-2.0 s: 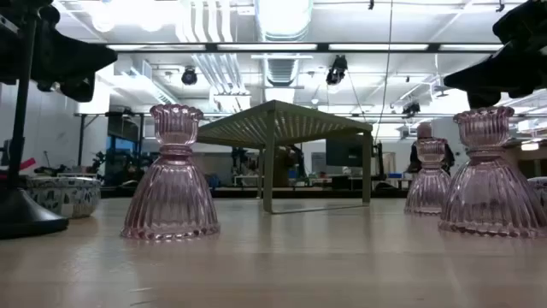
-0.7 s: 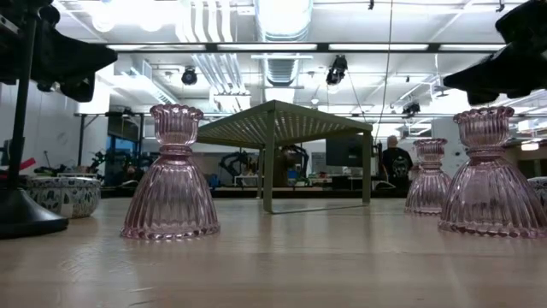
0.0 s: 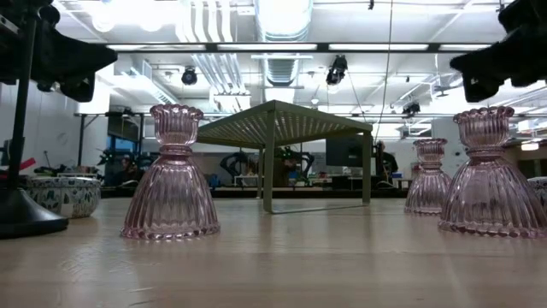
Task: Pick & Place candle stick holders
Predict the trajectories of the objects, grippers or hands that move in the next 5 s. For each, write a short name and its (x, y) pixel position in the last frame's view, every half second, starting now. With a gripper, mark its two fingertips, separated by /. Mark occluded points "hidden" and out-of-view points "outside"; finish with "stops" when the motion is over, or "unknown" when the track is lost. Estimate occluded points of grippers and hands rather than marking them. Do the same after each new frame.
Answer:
tall black candlestick holder: hidden hidden hidden hidden hidden hidden hidden hidden (544, 86) (454, 38) (372, 28)
pink glass candlestick holder: (491, 174) (491, 174) (491, 174) (491, 174) (491, 174) (491, 174) (491, 174) (491, 174) (491, 174) (471, 174) (471, 174)
robot's right gripper: (451, 62)/(451, 63) outside outside outside outside outside outside outside outside outside outside

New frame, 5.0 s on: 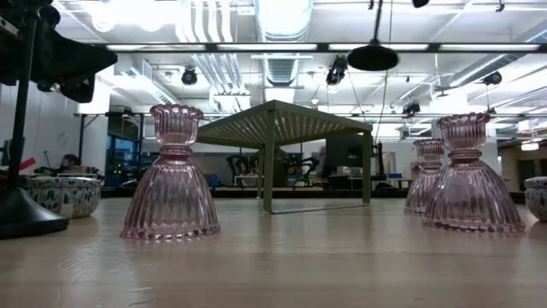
tall black candlestick holder: (375, 27) (327, 37) (283, 46) (275, 76) (270, 86) (267, 90) (264, 91) (262, 90) stops
robot's right gripper: outside (319, 1)/(319, 2) (278, 28)/(278, 28) (267, 70)/(267, 70) (258, 86)/(258, 86) (259, 87)/(259, 88) (255, 85)/(256, 85) (253, 84)/(254, 85) (252, 84)/(255, 87) (260, 97)/(264, 102) (283, 99)/(283, 105)

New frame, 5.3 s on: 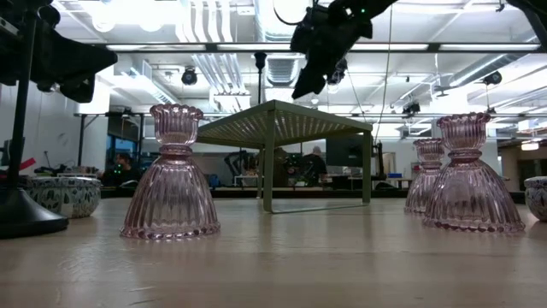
pink glass candlestick holder: (431, 177) (431, 177) (431, 177) (431, 177) (431, 177) (430, 177) (429, 177) (425, 165) (420, 144) (371, 73) (306, 51)
robot's right gripper: (296, 86)/(292, 95) (340, 31)/(327, 54) (426, 71)/(410, 88) (445, 107)/(427, 119) (439, 124)/(422, 133) (445, 141)/(426, 147) (440, 149)/(422, 153) (436, 149)/(419, 153) (425, 122)/(410, 128) (380, 34)/(368, 47) (305, 22)/(305, 34)

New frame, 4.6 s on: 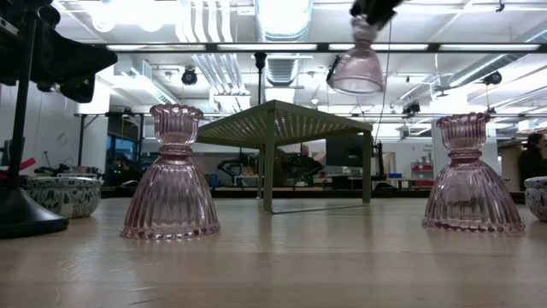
pink glass candlestick holder: (359, 56) (292, 50) (258, 89) (249, 103) (251, 109) (252, 110) (252, 110) (252, 110) (252, 110) (251, 111) (248, 113)
robot's right gripper: (366, 26)/(356, 39) (294, 24)/(296, 35) (254, 69)/(261, 76) (245, 80)/(253, 85) (245, 88)/(253, 93) (239, 85)/(247, 90) (259, 74)/(266, 80) (267, 100)/(267, 100) (262, 121)/(262, 121) stops

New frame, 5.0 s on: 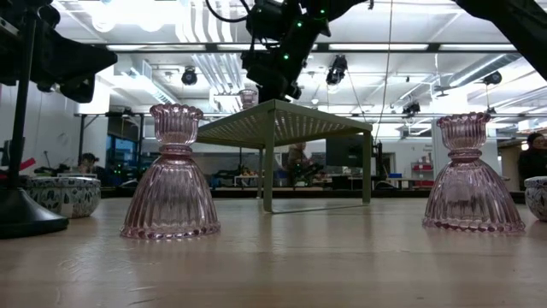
pink glass candlestick holder: (248, 113) (246, 113) (243, 114) (240, 114) (238, 115) stops
robot's right gripper: (260, 123)/(260, 123) (257, 124)/(257, 124) (249, 119)/(249, 119) (244, 114)/(244, 114) (244, 113)/(244, 113) (246, 119)/(246, 119) (238, 114)/(238, 114) (238, 112)/(238, 112) (248, 97)/(248, 97) (296, 15)/(296, 15) outside

